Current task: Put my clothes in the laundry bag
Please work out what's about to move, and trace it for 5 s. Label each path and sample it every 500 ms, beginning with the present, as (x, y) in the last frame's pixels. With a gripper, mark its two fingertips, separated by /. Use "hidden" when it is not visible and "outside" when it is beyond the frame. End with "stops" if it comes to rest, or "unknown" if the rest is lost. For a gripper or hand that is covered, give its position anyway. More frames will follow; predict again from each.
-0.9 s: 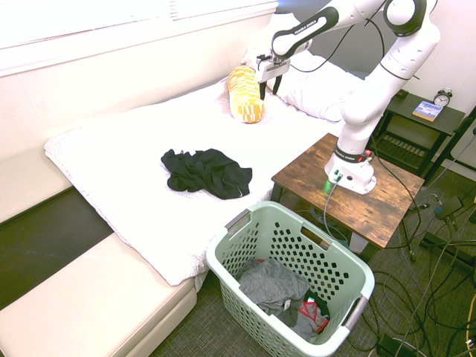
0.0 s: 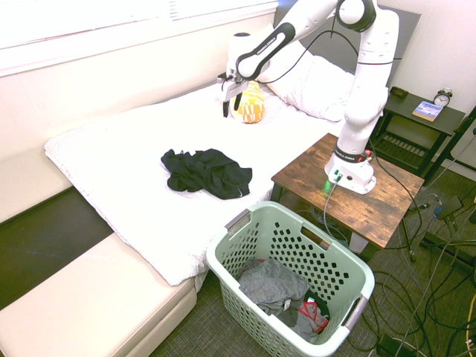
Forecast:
black garment: (208, 173) (208, 173) (208, 173) (208, 173) (208, 173) (208, 173) (208, 173) (209, 174) (210, 176) (244, 202) (313, 254)
robot gripper: (225, 117)/(236, 110) (203, 152)/(212, 143) (197, 173)/(208, 165) (198, 179)/(209, 171) (202, 176)/(207, 172) (204, 175)/(206, 173) (205, 172)/(207, 171) (204, 164)/(206, 162) (202, 155)/(205, 152) (273, 195)/(273, 192) (309, 224)/(308, 220)

